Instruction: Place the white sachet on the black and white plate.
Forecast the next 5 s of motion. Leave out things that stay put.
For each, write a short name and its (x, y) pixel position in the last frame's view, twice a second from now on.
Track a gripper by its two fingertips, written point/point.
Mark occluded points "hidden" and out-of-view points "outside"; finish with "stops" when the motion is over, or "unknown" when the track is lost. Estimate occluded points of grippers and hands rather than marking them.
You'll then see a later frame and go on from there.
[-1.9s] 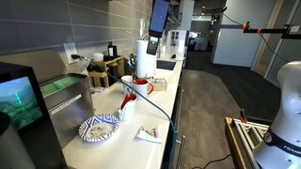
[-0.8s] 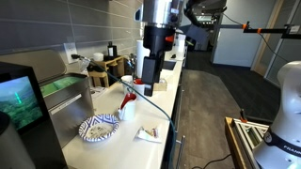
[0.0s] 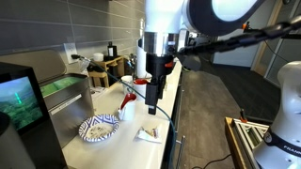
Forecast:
gripper: (159, 98)/(153, 112) (161, 116)/(156, 129) (166, 122)/(155, 133) (169, 124)/(152, 130) (172, 124)/(152, 126) (166, 128)/(146, 131) (167, 133)/(148, 137) (167, 133)/(148, 137) (169, 130)/(149, 136) (168, 128)/(152, 134) (167, 129)/(150, 129)

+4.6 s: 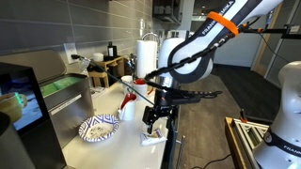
white sachet: (152, 138) (152, 138) (152, 138) (152, 138) (152, 138) (152, 138) (149, 139) (149, 138) (149, 129) (139, 114) (124, 105)
gripper: (168, 128)/(151, 133) (172, 131)/(157, 134) (181, 135)/(170, 142) (172, 131)/(159, 131) (165, 129)/(153, 126) (160, 133)/(151, 131) (154, 134)/(153, 133) (154, 133)/(153, 133) (154, 123)/(153, 122) (148, 109)/(147, 108) (129, 95)/(128, 94)

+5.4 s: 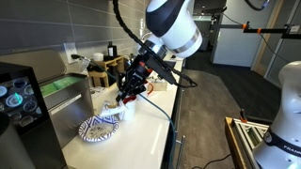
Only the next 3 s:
white sachet: (112, 109) (104, 116) (100, 119) (98, 120) (99, 124) (101, 128) (101, 129)
gripper: (119, 102)/(118, 102) (111, 109)/(110, 108) (107, 111)/(106, 111) (103, 110)/(102, 110) (104, 116)/(101, 115) (112, 116)/(97, 113) (134, 114)/(114, 113)

